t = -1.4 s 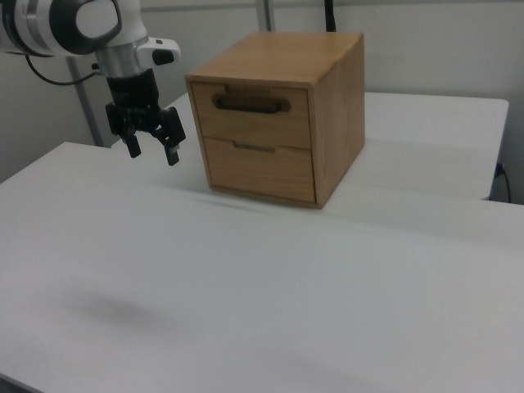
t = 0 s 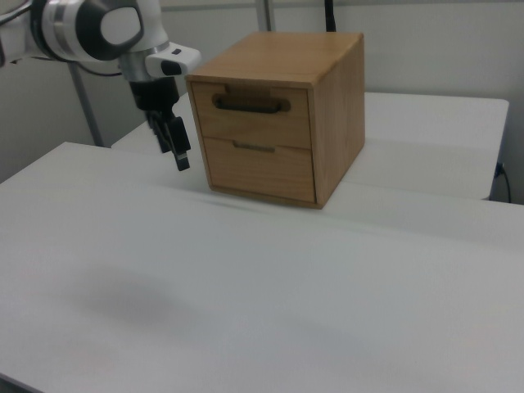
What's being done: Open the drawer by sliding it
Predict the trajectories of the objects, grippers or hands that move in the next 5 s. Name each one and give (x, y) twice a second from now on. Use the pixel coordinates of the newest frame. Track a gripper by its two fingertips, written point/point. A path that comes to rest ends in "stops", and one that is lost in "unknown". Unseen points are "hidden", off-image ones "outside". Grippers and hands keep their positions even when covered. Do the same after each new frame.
gripper: (185, 169)/(169, 153) (203, 151)/(206, 123) (225, 132)/(234, 99) (239, 120)/(246, 87) (240, 120)/(245, 101) (239, 118)/(244, 99) (241, 112)/(243, 105) (241, 114)/(244, 103) (243, 118)/(246, 107) (244, 117)/(246, 106) (244, 113)/(246, 107)

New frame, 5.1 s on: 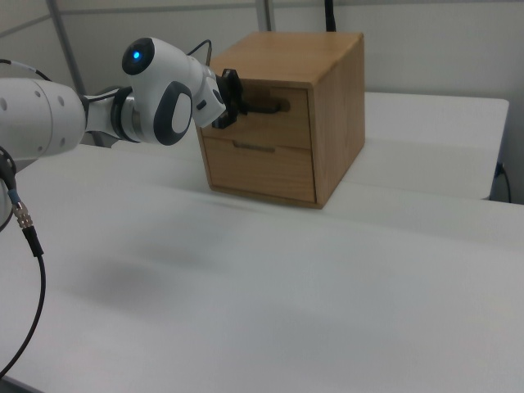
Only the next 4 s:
wooden drawer with black handle: (254, 114) (247, 123) (241, 132) (234, 140) (230, 144) stops
gripper: (244, 113)/(246, 107) (241, 116)/(243, 110) (220, 134)/(222, 128) (201, 151)/(203, 144) (197, 155)/(200, 148) (187, 142)/(201, 112) (166, 136)/(181, 99) (149, 155)/(143, 130) (157, 172)/(124, 163)

